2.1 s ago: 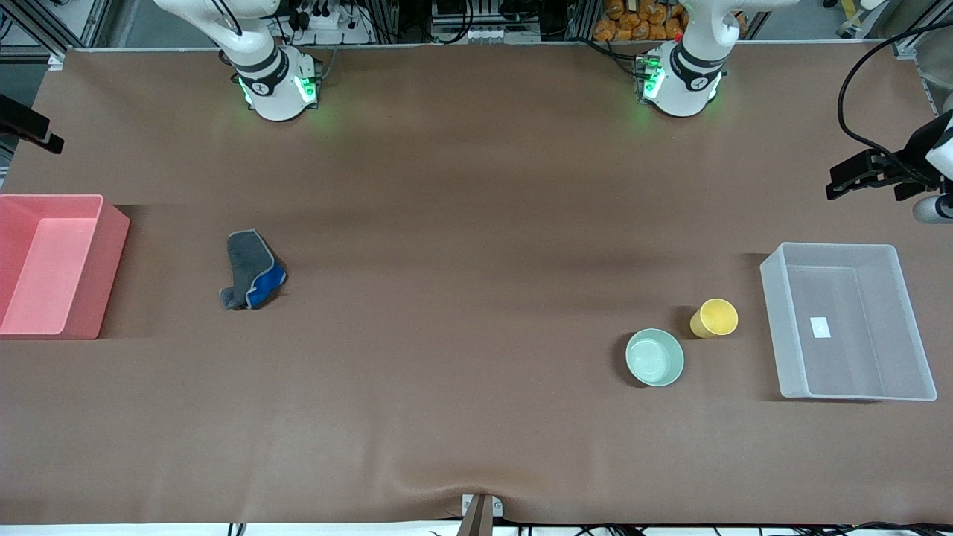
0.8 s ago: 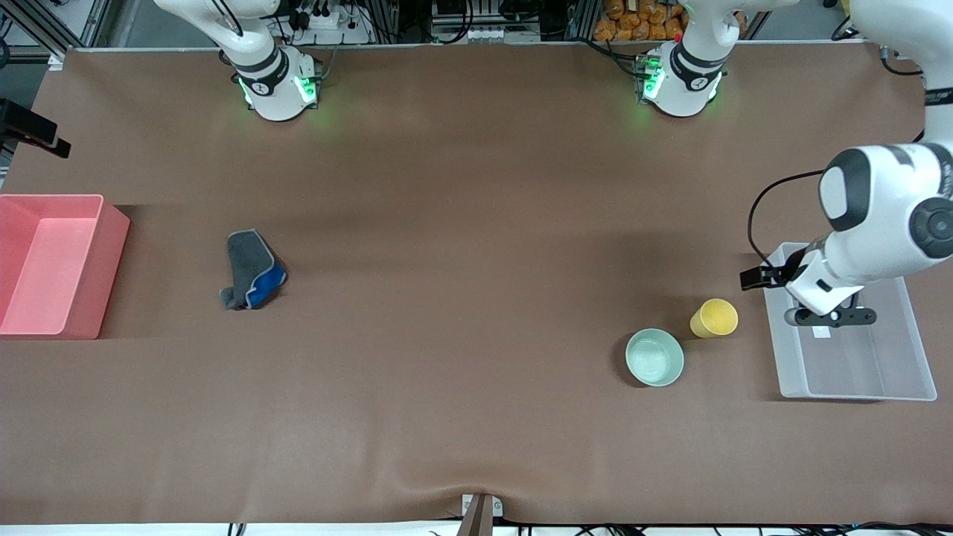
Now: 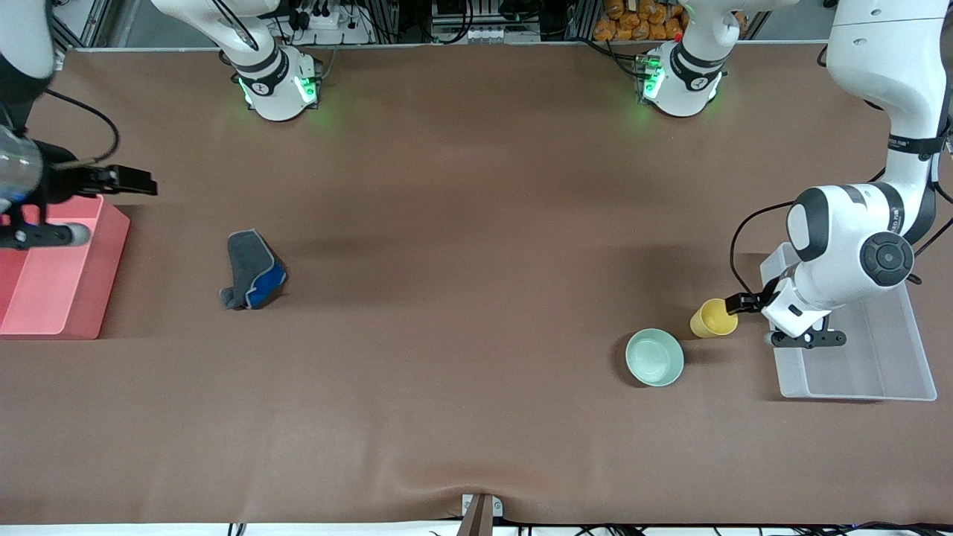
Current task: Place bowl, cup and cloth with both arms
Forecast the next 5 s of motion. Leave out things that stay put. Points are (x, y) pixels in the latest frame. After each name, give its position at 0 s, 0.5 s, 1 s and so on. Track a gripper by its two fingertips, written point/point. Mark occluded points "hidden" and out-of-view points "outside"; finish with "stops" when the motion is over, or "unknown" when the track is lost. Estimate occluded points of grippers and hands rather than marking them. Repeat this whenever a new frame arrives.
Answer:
blue and grey cloth: (253, 271) (253, 271) (253, 271) (253, 271) (253, 271) (253, 271) (254, 271) (255, 270) (255, 268) (248, 288) (181, 266)
yellow cup: (715, 319) (716, 319) (728, 324) (800, 311) (859, 307) (838, 340) (830, 353) stops
robot's left gripper: (731, 311)/(770, 310) (726, 317)/(751, 317) (744, 324)/(746, 324) (819, 310)/(820, 310) (883, 306)/(884, 306) (849, 341)/(850, 341) (844, 353)/(849, 353) (840, 350)/(875, 346) (808, 339)/(846, 331) (712, 353)/(746, 340) (682, 367)/(711, 352)
robot's right gripper: (96, 190)/(152, 187) (128, 202)/(179, 198) (153, 214)/(201, 209) (198, 247)/(240, 243) (215, 279)/(252, 274) (229, 286)/(265, 281) (238, 284)/(270, 279) (256, 280)/(259, 279) (257, 274)/(258, 274) (227, 272)/(228, 272) (135, 225)/(135, 225)

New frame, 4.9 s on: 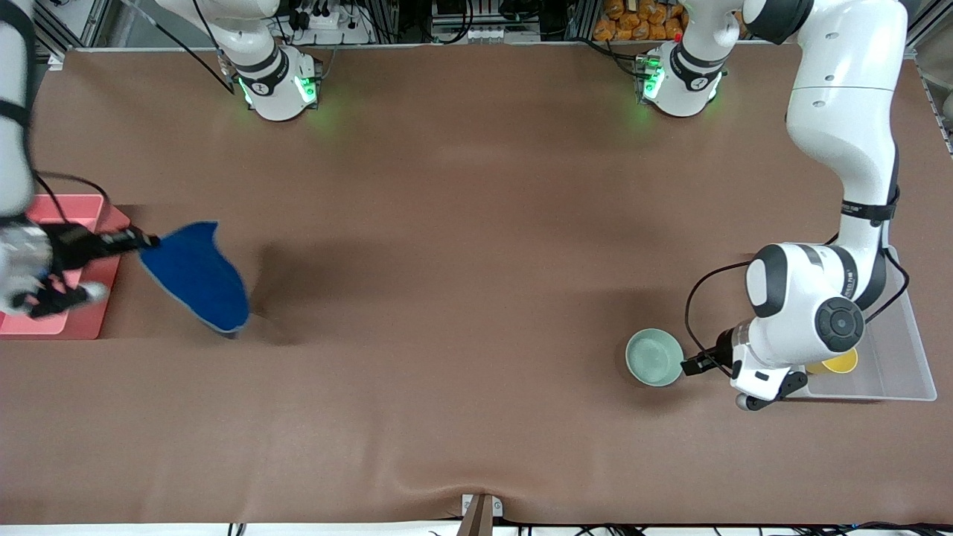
blue and grey cloth: (198, 277) (115, 223) (82, 203) (51, 191) (39, 195) (29, 193) (34, 234) (42, 275) (52, 283) (59, 290) (61, 295)
pale green bowl: (654, 357) (654, 357) (659, 359) (711, 360) (812, 305) (851, 276) (835, 280) (826, 283) stops
robot's left gripper: (686, 366)/(716, 351) (669, 365)/(694, 351) (675, 358)/(679, 356) (728, 353)/(729, 353) (845, 299)/(847, 299) (877, 277)/(878, 277) (862, 281)/(863, 281) (847, 288)/(850, 288) (836, 300)/(870, 305) (863, 290)/(911, 291) (858, 267)/(908, 258)
robot's right gripper: (155, 240)/(156, 240) (65, 185)/(65, 185) (9, 152)/(10, 151) outside outside outside outside (9, 244)/(9, 244) (29, 252)/(40, 241) outside/(8, 218) (7, 233)/(46, 219)

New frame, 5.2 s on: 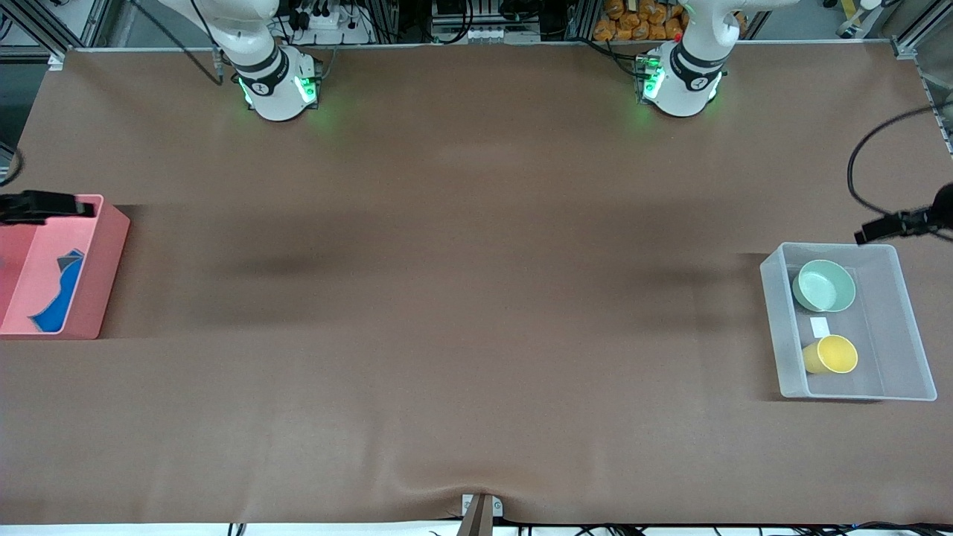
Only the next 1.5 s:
robot's left gripper: (859, 240)/(912, 231) (864, 201)/(919, 193) (875, 217)/(935, 210) (829, 218)/(890, 217)
robot's right gripper: (47, 218)/(93, 211) (95, 185)/(149, 188) (76, 167)/(135, 170) (60, 183)/(120, 187)

